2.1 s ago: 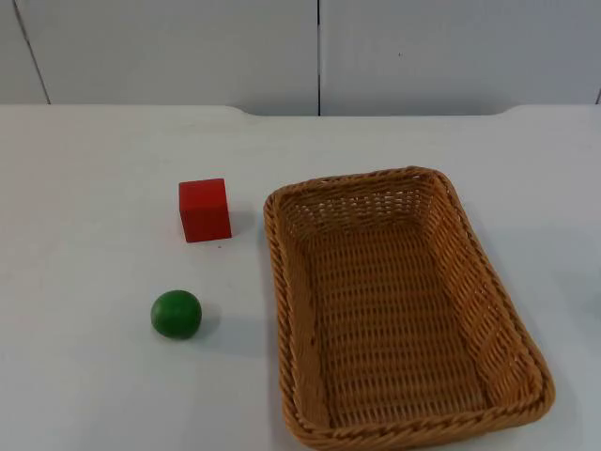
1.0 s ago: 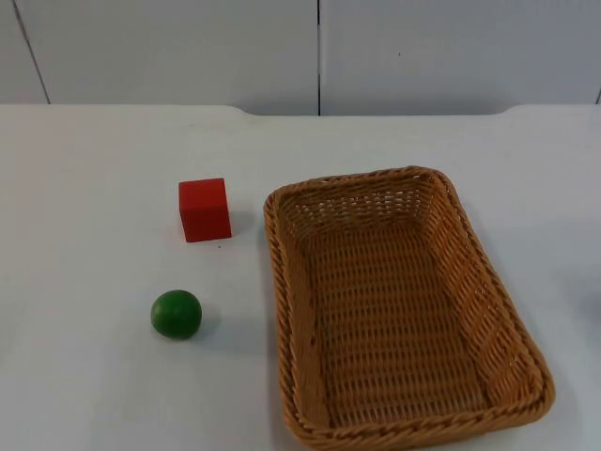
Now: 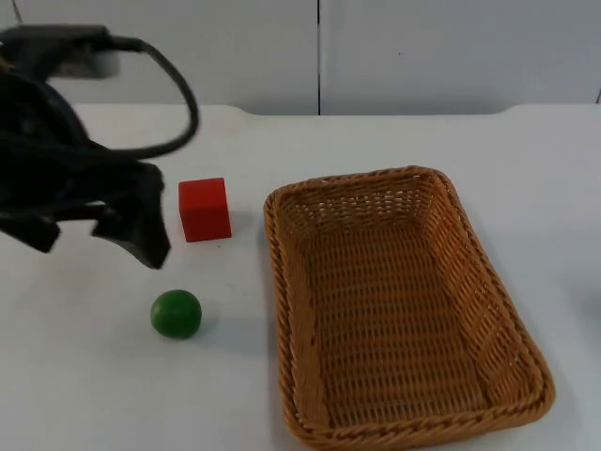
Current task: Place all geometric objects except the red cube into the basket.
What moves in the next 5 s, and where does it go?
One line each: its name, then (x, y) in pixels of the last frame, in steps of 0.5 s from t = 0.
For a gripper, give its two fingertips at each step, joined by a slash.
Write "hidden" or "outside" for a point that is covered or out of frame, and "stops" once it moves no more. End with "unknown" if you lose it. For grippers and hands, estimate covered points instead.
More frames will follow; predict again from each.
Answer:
green ball: (177, 315) (177, 315) (176, 316) (175, 298) (205, 226) (345, 276) (385, 308) (373, 363) (371, 398) (375, 402) (378, 402)
robot's left gripper: (58, 243)/(142, 255) (119, 287)/(194, 294) (143, 320)/(215, 325) (161, 320)/(202, 322) (202, 218)/(244, 223) (352, 269)/(393, 289) (383, 308)/(422, 336) (375, 321)/(423, 357) (368, 296)/(429, 335) (318, 211)/(383, 248) (37, 202)/(113, 211)

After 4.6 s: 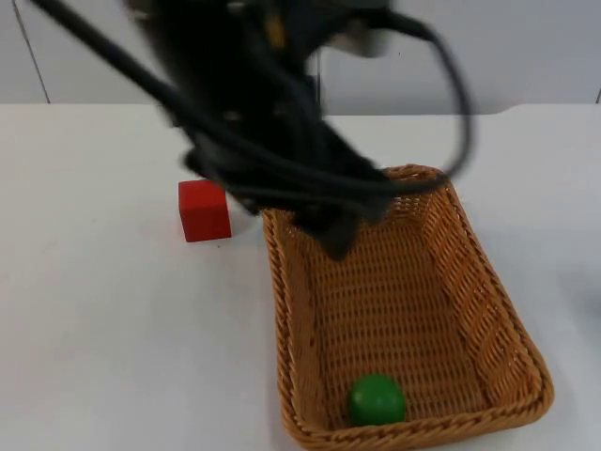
blue cube: hidden hidden hidden hidden hidden hidden hidden hidden hidden (558, 133) (480, 186)
robot's left gripper: (279, 212)/(344, 245) outside/(64, 215) outside outside/(21, 226) outside stops
robot's right gripper: outside outside outside outside outside outside outside outside outside (463, 109)/(508, 96) (338, 205)/(376, 187)

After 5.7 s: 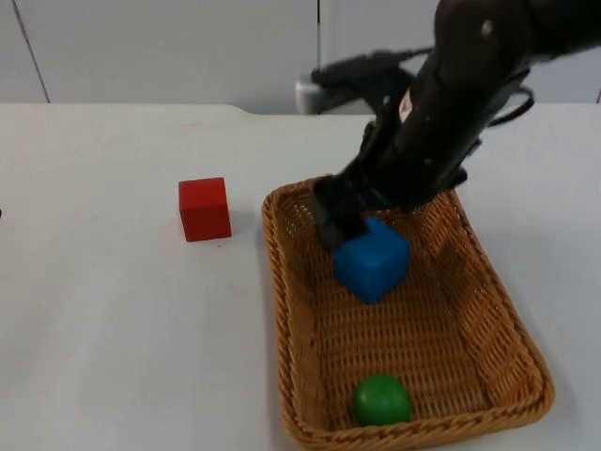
robot's right gripper: (329, 234)/(387, 207) outside outside outside outside outside outside outside outside outside outside

